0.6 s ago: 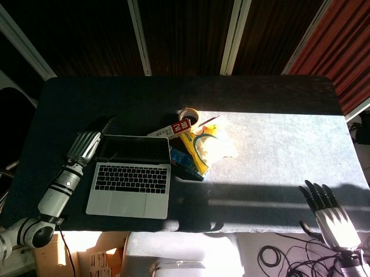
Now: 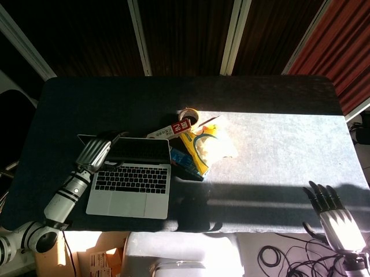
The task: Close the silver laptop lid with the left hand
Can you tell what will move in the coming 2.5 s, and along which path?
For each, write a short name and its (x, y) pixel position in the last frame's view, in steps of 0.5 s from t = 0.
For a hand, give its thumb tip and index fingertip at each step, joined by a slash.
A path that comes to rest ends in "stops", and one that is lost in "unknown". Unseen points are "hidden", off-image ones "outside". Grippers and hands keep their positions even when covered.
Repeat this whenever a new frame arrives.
silver laptop: (128, 178) (128, 190) stops
left robot hand: (123, 162)/(127, 133) (120, 184)/(127, 156) (113, 218)/(125, 189) (111, 234)/(125, 205) (110, 242)/(124, 211) (80, 231)/(84, 192)

